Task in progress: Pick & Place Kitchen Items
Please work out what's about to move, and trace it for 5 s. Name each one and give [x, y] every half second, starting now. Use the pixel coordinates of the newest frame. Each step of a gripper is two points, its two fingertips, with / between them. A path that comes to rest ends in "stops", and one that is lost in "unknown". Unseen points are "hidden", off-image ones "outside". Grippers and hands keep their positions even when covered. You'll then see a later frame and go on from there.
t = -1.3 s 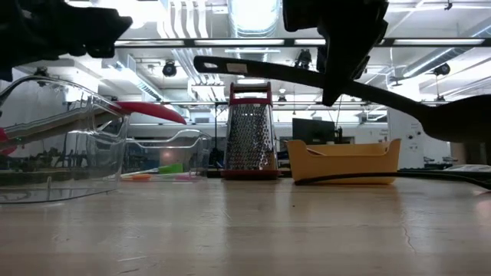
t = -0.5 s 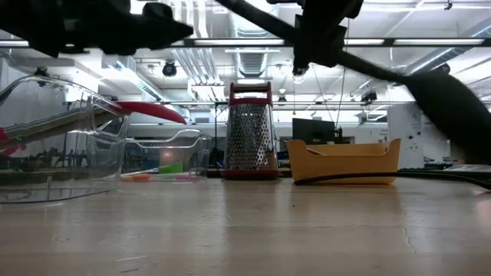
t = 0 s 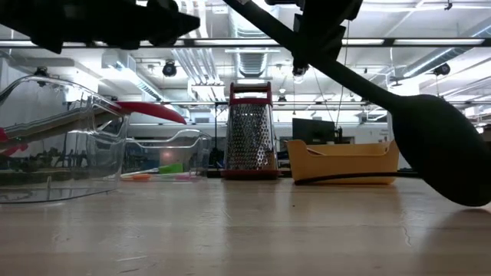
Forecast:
black solid serving spoon: [368, 98] [362, 98] [355, 98] [349, 98] [354, 94] [349, 81] [367, 81] [365, 80] [360, 77] [349, 72] [261, 32]
robot's left gripper: [200, 23]/[183, 22] outside outside outside [227, 13]/[226, 11] [217, 53]/[212, 44] [224, 41]/[220, 30] [225, 52]/[220, 40] [224, 46]/[223, 43] [204, 33]/[203, 31] outside
robot's right gripper: [300, 61]/[300, 63] [287, 63]/[287, 65] [284, 67]/[284, 69] [286, 69]/[286, 70] [294, 72]/[294, 75] [294, 71]/[294, 73] [325, 84]/[325, 85] [314, 80]/[314, 81] [313, 79]/[313, 80] [298, 68]/[298, 75] [293, 28]/[288, 51]

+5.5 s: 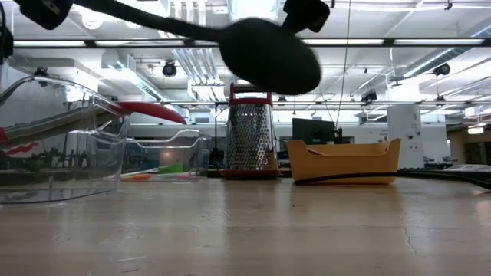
black solid serving spoon: [188, 34] [185, 17] [188, 17] [192, 21] [230, 45] [207, 35] [169, 46] [123, 48] [103, 65] [95, 81] [94, 84]
robot's right gripper: [288, 15]/[283, 37] [292, 14]/[281, 42] [288, 21]/[281, 38] [294, 39]/[294, 40] [323, 44]/[323, 44] [296, 13]/[296, 13] [249, 6]/[249, 7] [206, 5]/[206, 6] [173, 23]/[173, 24] [172, 14]/[172, 27] outside/[208, 8]

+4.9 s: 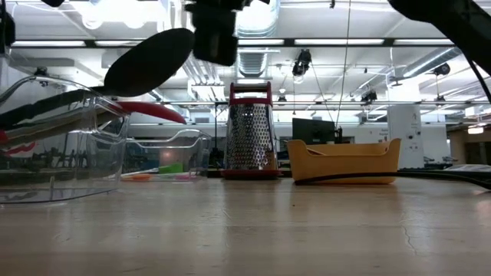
black slotted spoon: [418, 179] [418, 179] [418, 179] [418, 179] [418, 179] [418, 179] [418, 179] [409, 167] [382, 103] [346, 50] [312, 26]
robot's right gripper: outside/[191, 6] outside/[239, 17] outside/[273, 9] [348, 72]/[346, 78] [406, 135]/[406, 136] [434, 171]/[434, 167] [444, 187]/[443, 184] [445, 186]/[443, 186] [403, 124]/[401, 128] [364, 16]/[361, 26] [324, 16]/[324, 25]

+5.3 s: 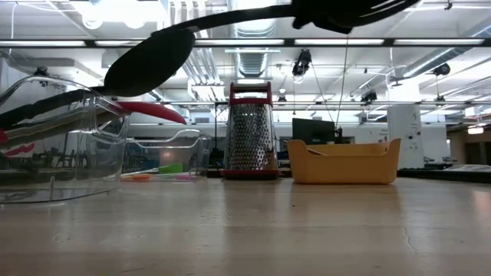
black slotted spoon: [292, 12] [272, 6] [265, 2] [249, 3] [220, 14] [187, 29] [151, 45] [111, 68] [93, 98] hidden hidden
robot's left gripper: outside outside/[198, 0] [202, 9]/[202, 17] [200, 19]/[199, 22] [200, 19]/[200, 20] [163, 41]/[162, 42] [106, 59]/[105, 60] [45, 65]/[43, 66] [5, 99]/[3, 100] outside [32, 64]/[19, 64]
robot's right gripper: [297, 18]/[299, 27] [278, 8]/[280, 19] [277, 0]/[279, 11] outside/[277, 8] outside/[273, 8] outside/[268, 18] outside/[272, 21] outside/[272, 21] outside/[272, 19] outside/[272, 21] outside/[269, 25]

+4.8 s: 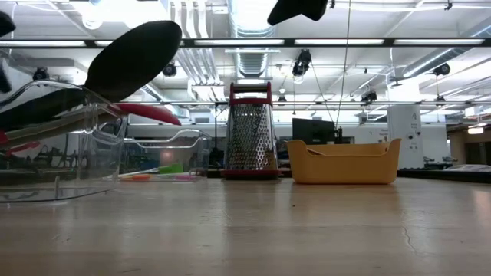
robot's left gripper: [3, 91]/outside [58, 25]/[57, 25] [106, 24]/[106, 24] [150, 39]/[150, 39] [131, 46]/[131, 46] [115, 58]/[115, 57] [115, 64]/[115, 64] [116, 72]/[116, 72] stops
robot's right gripper: outside/[272, 23] [261, 20]/[261, 32] [247, 36]/[247, 36] [312, 38]/[312, 38] [361, 30]/[361, 30] [385, 32]/[385, 32] [415, 8]/[415, 8] [413, 44]/[413, 44] [411, 54]/[411, 54] stops

